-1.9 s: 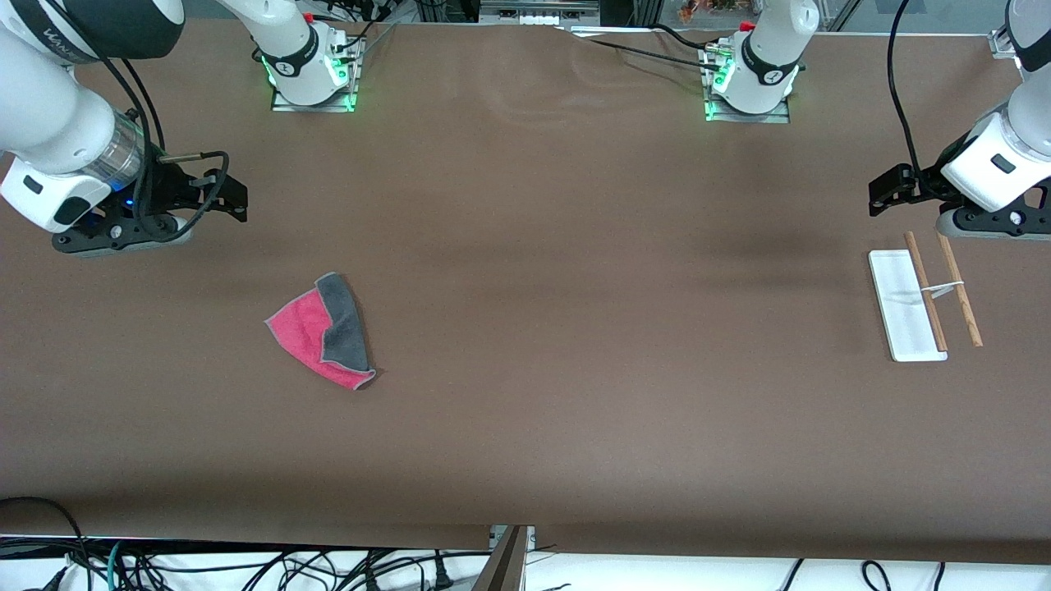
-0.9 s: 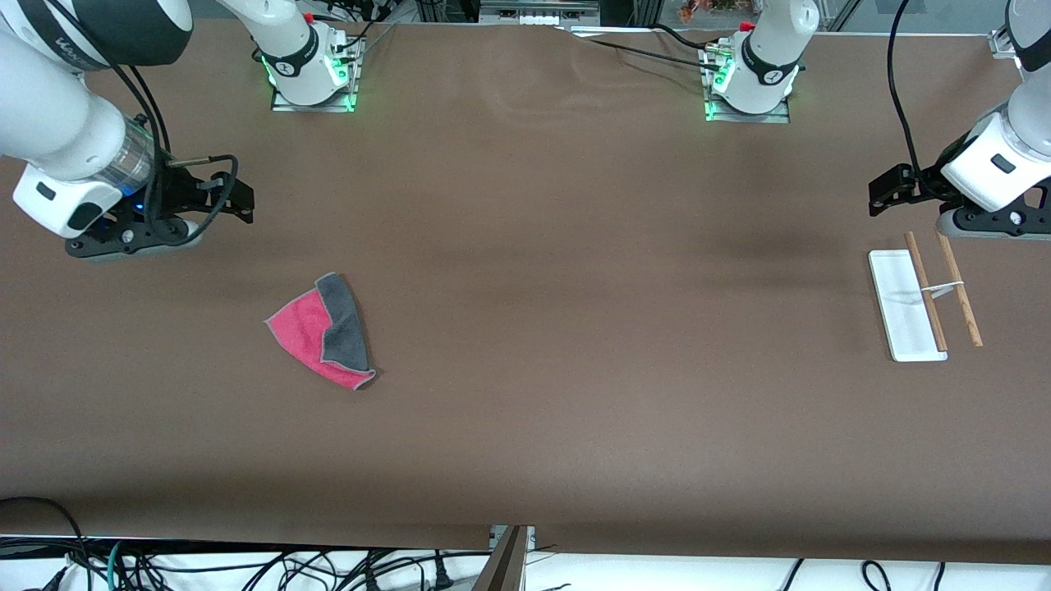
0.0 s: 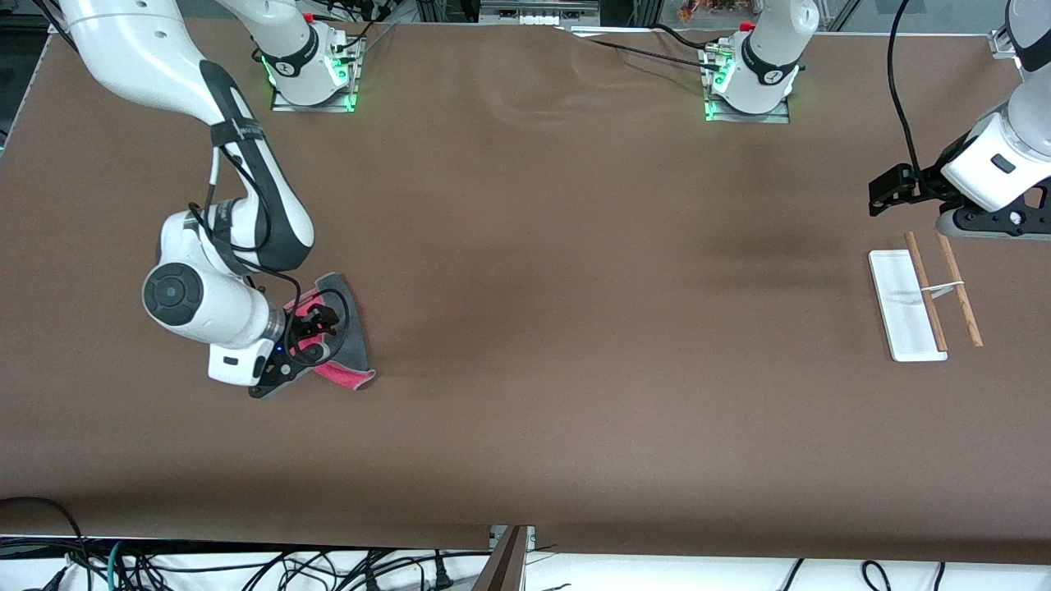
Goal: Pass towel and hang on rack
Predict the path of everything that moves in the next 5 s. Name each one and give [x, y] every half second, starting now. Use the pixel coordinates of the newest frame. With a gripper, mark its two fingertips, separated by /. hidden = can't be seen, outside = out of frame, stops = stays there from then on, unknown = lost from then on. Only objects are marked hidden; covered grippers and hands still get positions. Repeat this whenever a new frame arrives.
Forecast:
pink and grey towel: [325, 332] [325, 332] [325, 332] [325, 332] [324, 333] [343, 337] [380, 293] [435, 254] [500, 235] [558, 219] [578, 211]
robot's left gripper: [873, 209]/[937, 212] [873, 209]/[937, 212] [872, 209]/[936, 212] [871, 213]/[936, 217] [866, 208]/[930, 216] [881, 200]/[948, 209] [872, 196]/[938, 207] [846, 190]/[905, 211] [777, 208]/[820, 245] [692, 191]/[719, 242] [622, 199]/[633, 250]
robot's right gripper: [288, 358]/[330, 331] [308, 378]/[343, 345] [317, 376]/[343, 350] [333, 363]/[334, 361] [331, 354]/[332, 353] [328, 310]/[329, 309] [344, 253]/[345, 253] [411, 205]/[412, 205] [486, 178]/[487, 179] [566, 158]/[567, 158] [585, 153]/[586, 153]

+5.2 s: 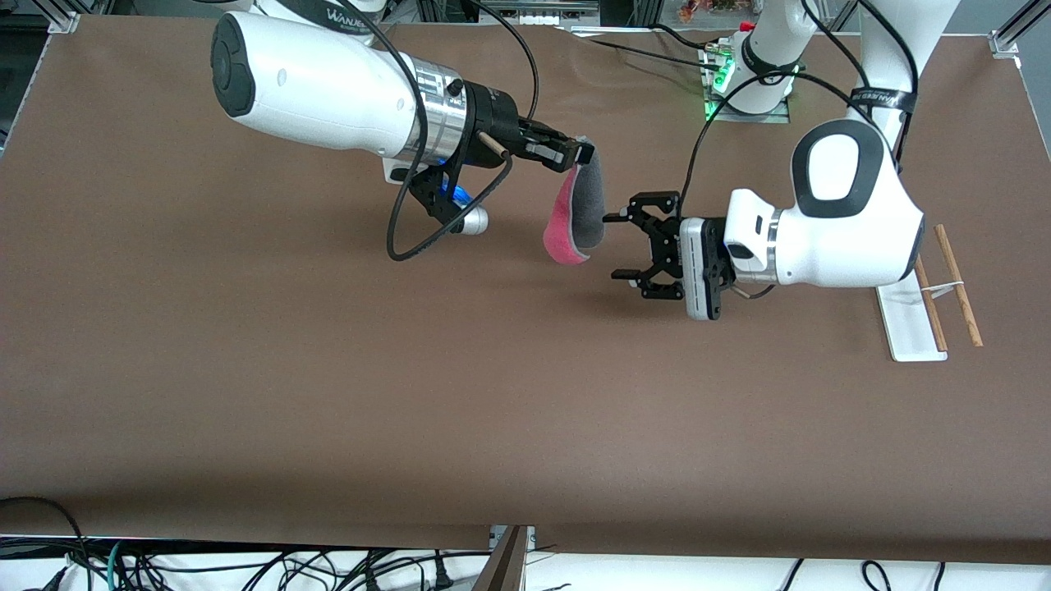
pink and grey towel: [575, 210] [581, 213] [577, 213] [582, 219] [615, 258] [647, 297] [720, 309] [828, 297] [925, 287] [940, 288] [952, 289]
robot's left gripper: [607, 219]/[615, 270] [572, 228]/[572, 282] [562, 245]/[561, 266] [572, 254]/[572, 255] [577, 255]/[577, 257] [636, 275]/[636, 276] [750, 271]/[750, 272] [885, 264]/[885, 265] [983, 257]/[983, 258] [1041, 268]/[1042, 269] [1046, 284]/[1047, 285]
robot's right gripper: [588, 153]/[588, 153] [589, 154]/[589, 154] [591, 153]/[591, 154] [589, 155]/[592, 157] [557, 167]/[591, 189] [450, 223]/[497, 240] [258, 233]/[318, 231] [181, 194]/[246, 190] [178, 199]/[243, 196] [162, 205]/[227, 204] [161, 208]/[227, 206]

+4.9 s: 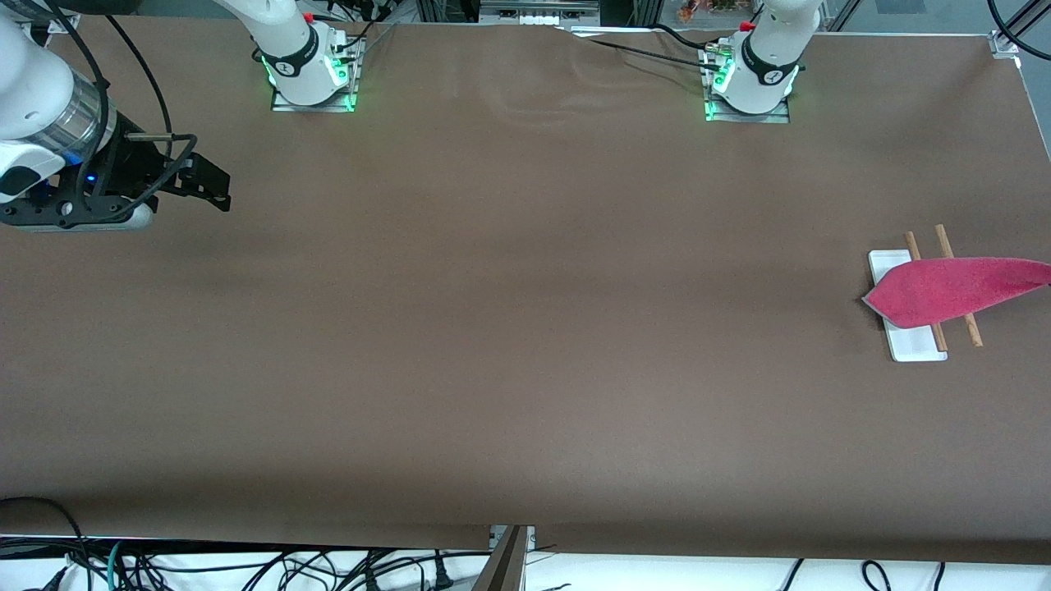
pink and grey towel: [952, 289] [949, 289] [942, 291] [936, 291] [928, 291] stops
robot's left gripper: outside [1032, 296]/[1032, 297] [1012, 294]/[1019, 308] [1005, 280]/[1029, 319] [1028, 284]/outside outside [998, 335]/outside [924, 317]/[988, 333] [878, 231]/[944, 233] [863, 209]/[924, 212] [871, 209]/[935, 211]

